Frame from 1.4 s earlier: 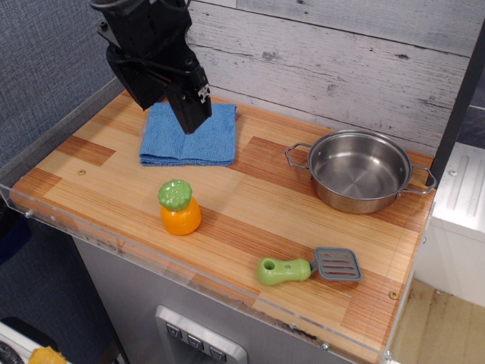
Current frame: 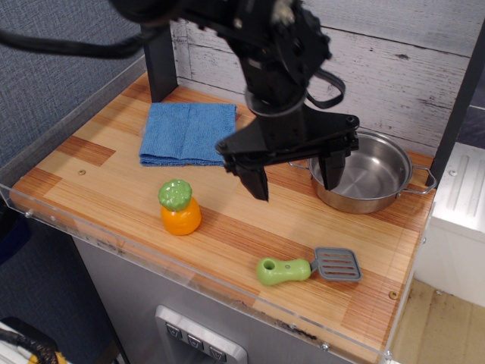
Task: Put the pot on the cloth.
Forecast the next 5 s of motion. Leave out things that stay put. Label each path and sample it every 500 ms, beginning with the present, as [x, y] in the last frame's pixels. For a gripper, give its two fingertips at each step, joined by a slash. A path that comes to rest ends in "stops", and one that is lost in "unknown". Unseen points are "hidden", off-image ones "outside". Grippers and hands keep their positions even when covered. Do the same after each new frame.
steel pot: [360, 171] [360, 171] [360, 171] [360, 171] [361, 171] [378, 174] [386, 182] [389, 149] [310, 110] [229, 93] [189, 103]
black robot gripper: [264, 200]/[330, 189] [268, 195]/[324, 176] [271, 190]/[317, 162] [294, 194]/[340, 166] [316, 202]/[359, 177] [339, 212]/[363, 197] [342, 213]/[357, 200] [330, 176]/[347, 165] [253, 136]/[268, 127] [180, 117]/[193, 109] [146, 123]/[157, 116]

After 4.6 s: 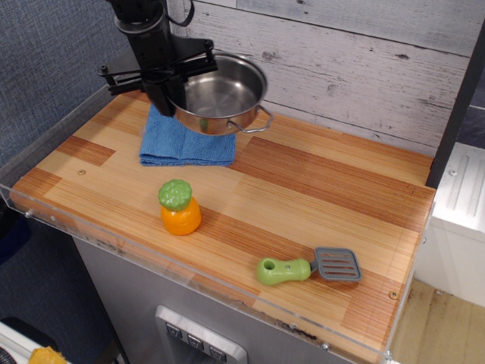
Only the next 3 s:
steel pot: [215, 93] [183, 105] [183, 119] [186, 123] stops
black robot gripper: [168, 116]/[181, 108] [140, 125]/[151, 117] [142, 139]/[153, 131] [138, 151]/[171, 139] [134, 141]/[182, 126] [130, 97]/[183, 81] [127, 71]/[184, 54]

